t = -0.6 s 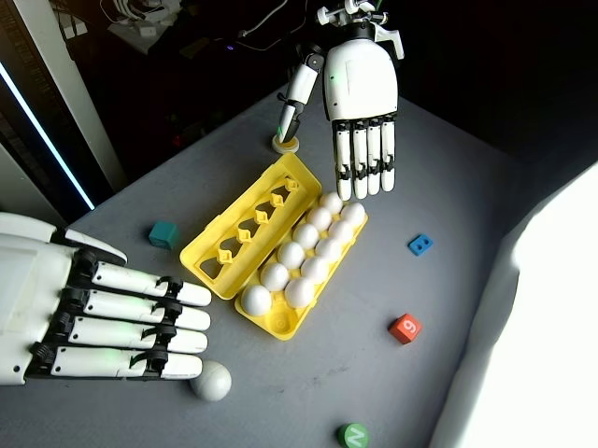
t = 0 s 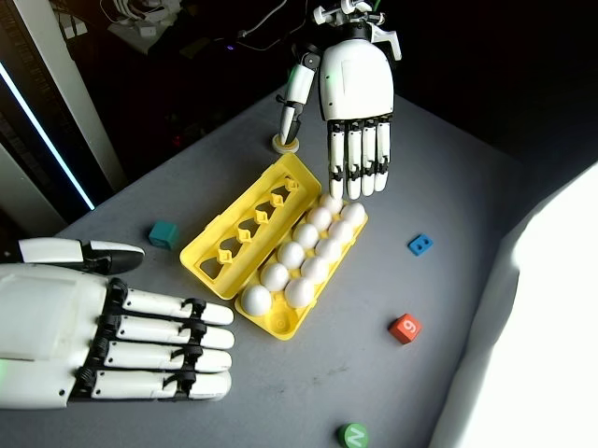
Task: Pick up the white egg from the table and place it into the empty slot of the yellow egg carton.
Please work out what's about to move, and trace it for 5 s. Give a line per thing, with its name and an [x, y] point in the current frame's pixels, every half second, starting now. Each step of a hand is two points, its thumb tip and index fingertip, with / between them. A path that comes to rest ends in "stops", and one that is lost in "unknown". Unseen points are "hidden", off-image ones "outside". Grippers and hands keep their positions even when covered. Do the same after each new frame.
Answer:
left robot hand: [143, 254]/[232, 315] [159, 285]/[237, 353] [175, 319]/[246, 388] [195, 354]/[261, 402] [203, 355]/[260, 399] [204, 359]/[256, 395] [204, 363]/[252, 394] [204, 367]/[245, 393] [219, 346]/[259, 368] [245, 309]/[287, 330] [259, 289]/[302, 317]

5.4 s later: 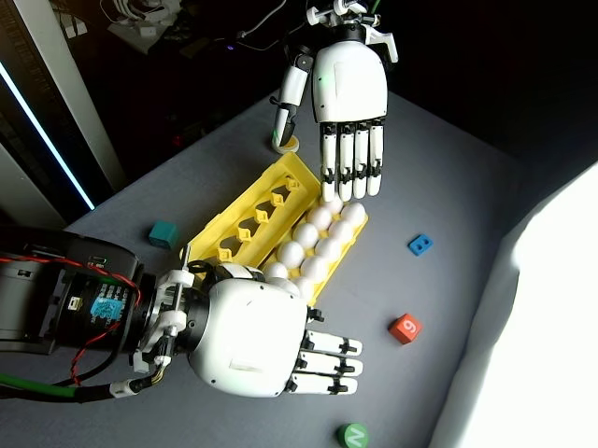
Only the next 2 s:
left robot hand: [263, 282]/[308, 319] [279, 267]/[311, 319] [271, 281]/[310, 339] [209, 288]/[264, 359] [147, 296]/[218, 379]

